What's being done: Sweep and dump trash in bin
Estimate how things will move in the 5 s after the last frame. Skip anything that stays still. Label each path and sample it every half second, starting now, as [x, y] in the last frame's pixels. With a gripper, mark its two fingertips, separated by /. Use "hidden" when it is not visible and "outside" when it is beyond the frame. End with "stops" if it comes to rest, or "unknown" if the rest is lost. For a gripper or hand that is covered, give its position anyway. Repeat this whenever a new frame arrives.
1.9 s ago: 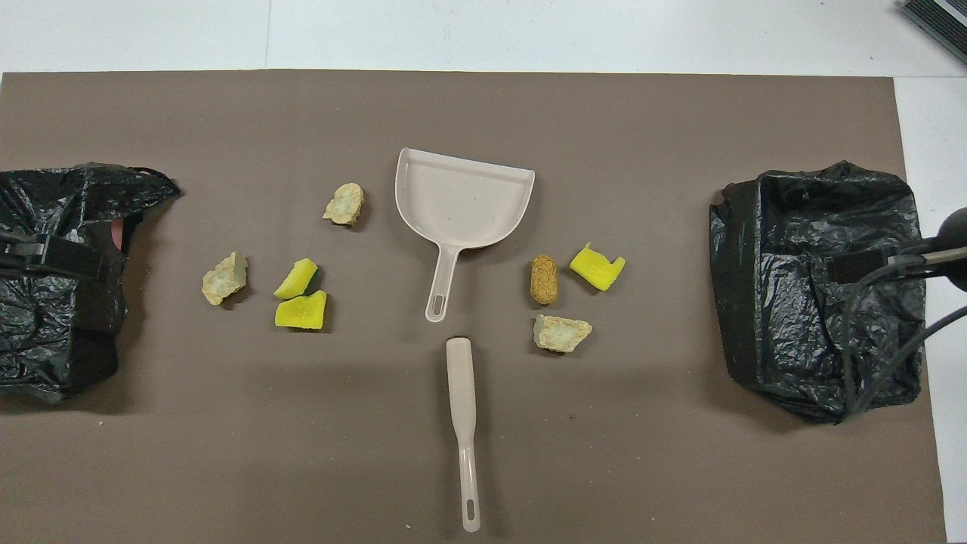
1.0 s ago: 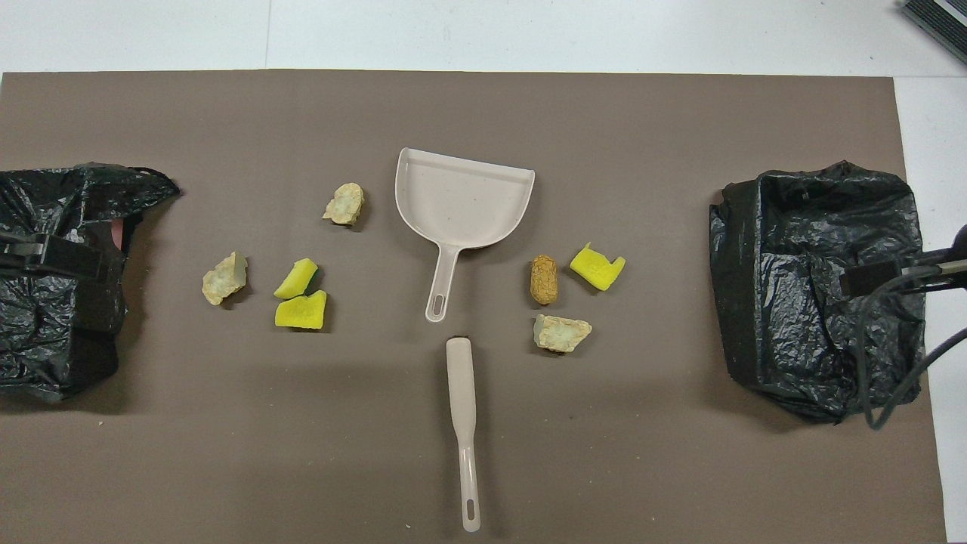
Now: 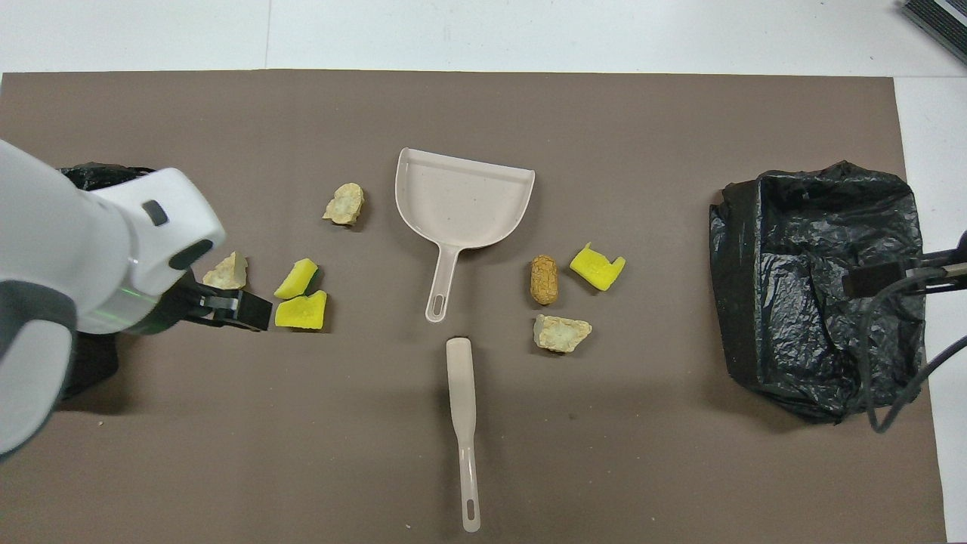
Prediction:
beige hand brush: [464, 428] [464, 428] [464, 428] [464, 428] [468, 428] [437, 422] [336, 370] [244, 326] [153, 304] [142, 301] [179, 313]
robot's left gripper: [331, 368]/[253, 358] [428, 430]/[356, 418] [479, 446]/[417, 434] [494, 462]/[438, 451] [477, 464]/[455, 460] [435, 453]/[418, 451] [347, 404]/[327, 405] [259, 365]/[240, 367] [155, 341]/[136, 343] [160, 339]/[143, 340] [196, 354]/[180, 354]
robot's right gripper: [935, 271]/[851, 282] [935, 271]/[851, 282] [932, 273]/[849, 284] [869, 271]/[793, 282] [865, 273]/[788, 284] [864, 273]/[788, 284] [809, 286]/[731, 291] [613, 287]/[546, 269] [477, 282]/[422, 257] [449, 280]/[398, 259] [429, 274]/[408, 267]

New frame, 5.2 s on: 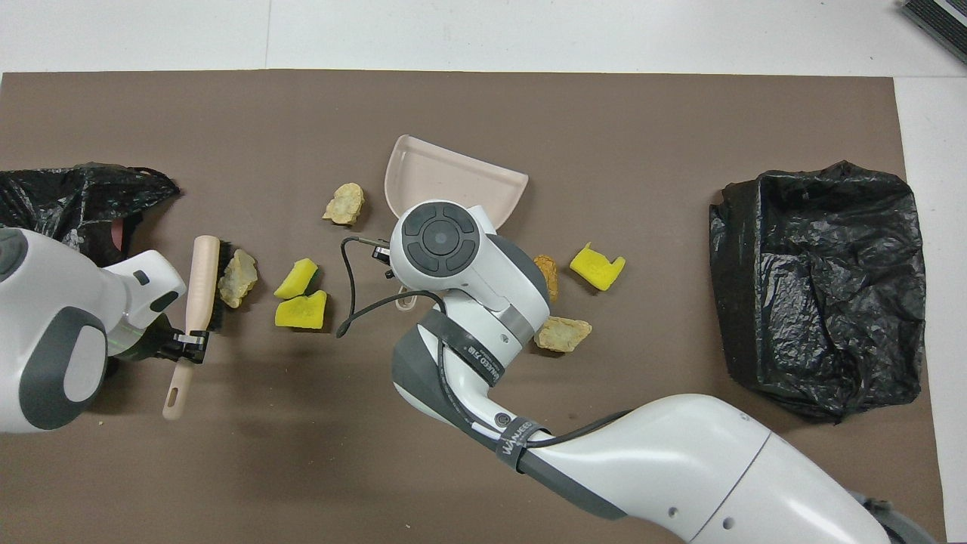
beige dustpan: [449, 204] [452, 223] [458, 316] [445, 347] [437, 349] [434, 349] [434, 349] [434, 349] [433, 349] [425, 354] [425, 354]
beige hand brush: [195, 319] [289, 344] [265, 281] [281, 232] [288, 221] [304, 220] [316, 244] [320, 281] [304, 295] [245, 364] [268, 376]
small croissant piece: [345, 204] [345, 204] [345, 204] [345, 204] [345, 204] [346, 211] [357, 242] [371, 295] [373, 306] stops
larger croissant piece: [237, 278] [329, 304] [334, 304] [334, 304] [333, 301] [332, 301] [332, 307] [330, 322] stops
small yellow sponge piece: [296, 278] [358, 289] [364, 289] [364, 289] [364, 289] [364, 289] [363, 302] [360, 336] [359, 344] [352, 351] [356, 352]
yellow and green sponge piece: [302, 311] [359, 337] [361, 338] [361, 338] [357, 337] [354, 337] [351, 346] [343, 371] [341, 377] stops
robot's left gripper: [217, 363]/[201, 362] [289, 379]/[274, 377] [270, 322]/[253, 321] [275, 269]/[260, 264] [270, 251]/[259, 240] [283, 249]/[276, 236] [283, 295]/[279, 281] [282, 318]/[276, 304] [241, 357]/[229, 346] [238, 402]/[223, 397] [329, 425]/[314, 421]
robot's right gripper: [432, 264]/[413, 258] [478, 295]/[458, 301] [544, 344]/[535, 364] [532, 361]/[527, 381] [519, 369]/[512, 388] [518, 369]/[512, 388] [518, 370]/[511, 389] [518, 370]/[511, 389] [516, 369]/[510, 388] stops

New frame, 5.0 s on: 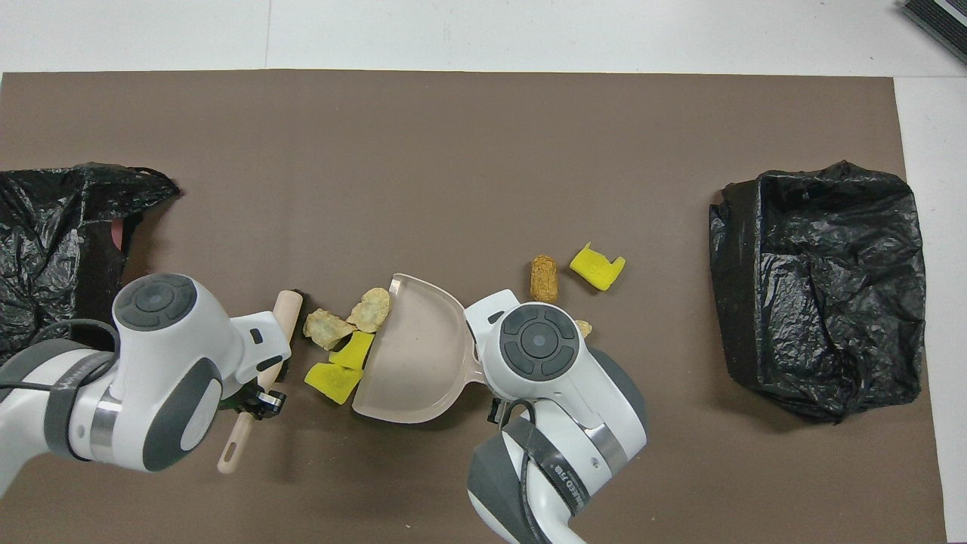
beige dustpan: [425, 354] [425, 354] [425, 354] [466, 325] [609, 279] [758, 270] [890, 285] [905, 299] [911, 307] [909, 310] [860, 292]
beige hand brush: [263, 375] [346, 395] [356, 375] [302, 348] [341, 386] [384, 430] [415, 455] [426, 455] stops
small croissant piece: [369, 310] [402, 306] [411, 304] [451, 271] [594, 223] [739, 213] [857, 232] [832, 256] [784, 268] stops
larger croissant piece: [326, 328] [392, 351] [417, 356] [455, 326] [593, 285] [740, 277] [852, 294] [804, 315] [783, 322] stops
small yellow sponge piece: [352, 351] [416, 372] [441, 380] [480, 354] [623, 318] [772, 307] [895, 317] [865, 329] [837, 340] stops
yellow and green sponge piece: [332, 382] [391, 391] [414, 393] [450, 366] [587, 329] [739, 322] [859, 336] [824, 352] [810, 363] stops
robot's left gripper: [322, 424]/[307, 420] [380, 439]/[365, 434] [332, 393]/[316, 391] [298, 383]/[281, 382] [348, 420]/[331, 420] [405, 480]/[388, 480] [425, 492]/[399, 492] [395, 410]/[337, 423] [329, 302]/[274, 326] [255, 230]/[199, 254] [171, 226]/[107, 240]
robot's right gripper: [510, 370]/[505, 389] [510, 370]/[505, 389] [510, 370]/[504, 389] [550, 351]/[542, 370] [719, 318]/[710, 340] [931, 309]/[924, 332] outside outside outside outside outside

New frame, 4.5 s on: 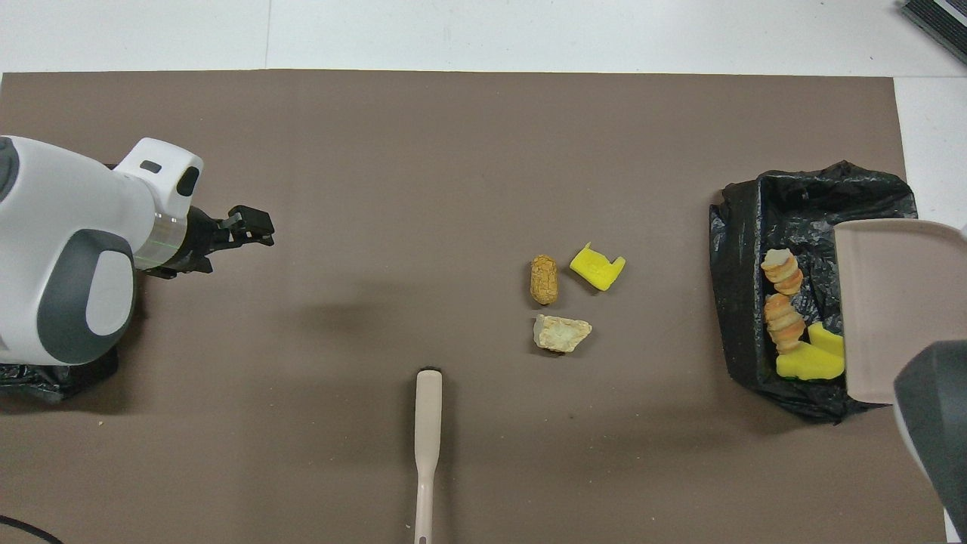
beige dustpan: [913, 311] [863, 294] [814, 276] [765, 258] [728, 247] [580, 224] [449, 207] [426, 204] stops
robot's left gripper: [260, 233]/[204, 258] [176, 225]/[112, 240] [140, 231]/[67, 233] [105, 263]/[23, 262] [106, 280]/[23, 277] [96, 280]/[13, 279] [95, 280]/[12, 279] [103, 280]/[20, 277] [126, 274]/[46, 268] [255, 255]/[186, 242] [384, 266]/[324, 253]
robot's right gripper: outside outside outside [915, 318]/[899, 343] [749, 294]/[730, 310] [519, 303]/[497, 303] [426, 278]/[407, 276] [431, 268]/[399, 264] [472, 313]/[408, 310] [461, 458]/[397, 461] [460, 505]/[401, 509]

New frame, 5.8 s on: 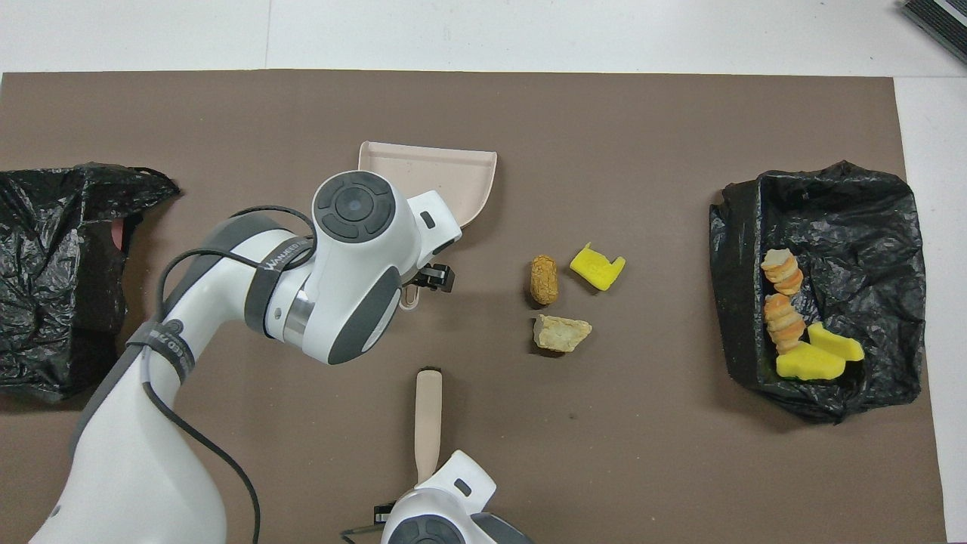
beige dustpan: [426, 204] [431, 201] [427, 204] [401, 227] [391, 255] [404, 277] [422, 302] [420, 306] [400, 280] [368, 247] [293, 221]
beige hand brush: [426, 455] [505, 422] [591, 376] [658, 318] [612, 334] [563, 342] [517, 342] [485, 345] [500, 377] [505, 411] [453, 428]
brown nugget: [544, 280] [544, 280] [544, 280] [544, 280] [535, 280] [499, 283] [463, 302] [442, 317] [412, 296] [374, 266] [302, 239]
notched yellow sponge piece: [597, 267] [597, 267] [597, 267] [592, 268] [568, 270] [526, 268] [477, 276] [448, 284] [414, 257] [372, 221] [299, 194]
pale bread chunk: [561, 332] [561, 332] [561, 332] [561, 332] [554, 334] [526, 342] [492, 350] [465, 353] [436, 326] [401, 293] [332, 270]
robot's left gripper: [444, 293]/[392, 279] [428, 287]/[401, 280] [409, 275]/[390, 269] [316, 284]/[302, 268] [292, 288]/[285, 269] [310, 293]/[308, 272] [324, 318]/[323, 297] [331, 320]/[329, 300] [320, 310]/[318, 290] [252, 274]/[248, 253] [135, 251]/[132, 228]
robot's right gripper: [435, 501]/[419, 502] [497, 488]/[480, 489] [617, 408]/[599, 409] [685, 344]/[669, 348] [635, 369]/[619, 372] [570, 383]/[555, 384] [523, 383]/[508, 384] [479, 392]/[464, 393] [535, 433]/[517, 434] [515, 467]/[498, 469] [453, 475]/[436, 476]

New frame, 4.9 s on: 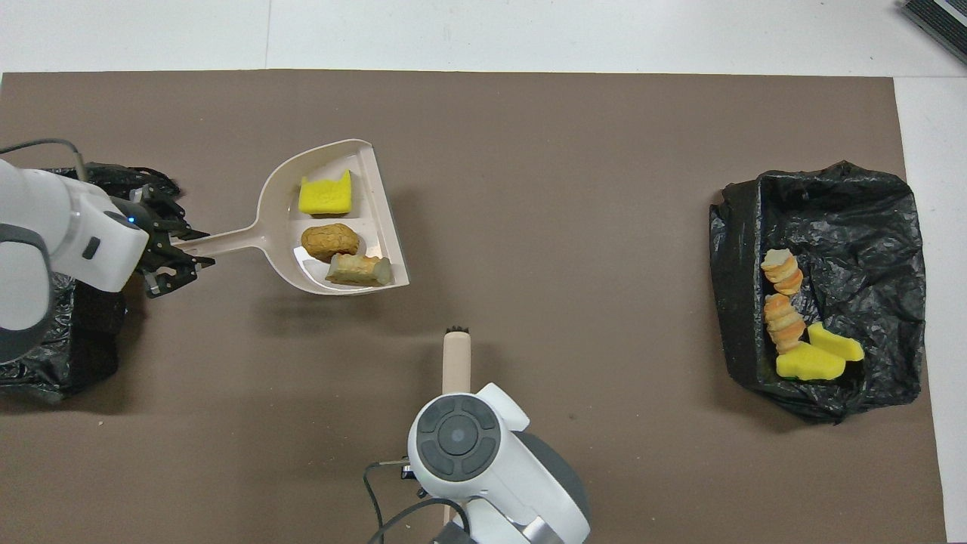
beige dustpan: [320, 221] [188, 221] [62, 274] [13, 285] [3, 289] hidden hidden hidden [101, 225] [208, 187] [270, 169]
brown nugget: [329, 240] [199, 234] [63, 282] [6, 287] hidden [26, 252] [23, 255] [23, 255] [23, 255] hidden hidden
notched yellow sponge piece: [325, 195] [200, 192] [72, 242] [12, 251] hidden hidden hidden hidden hidden hidden hidden
pale bread chunk: [360, 270] [225, 269] [88, 315] [24, 325] [4, 321] [6, 310] [6, 310] [6, 310] [6, 310] hidden hidden
robot's left gripper: [162, 253]/[158, 230] [26, 262]/[24, 239] outside outside outside outside outside outside outside [123, 272]/[100, 258] [300, 257]/[277, 248]
robot's right gripper: [451, 476]/[435, 476] [458, 477]/[442, 477] [475, 467]/[434, 469] [558, 367]/[496, 363] [729, 264]/[660, 266] [890, 267]/[809, 272] [932, 274]/[846, 278] stops

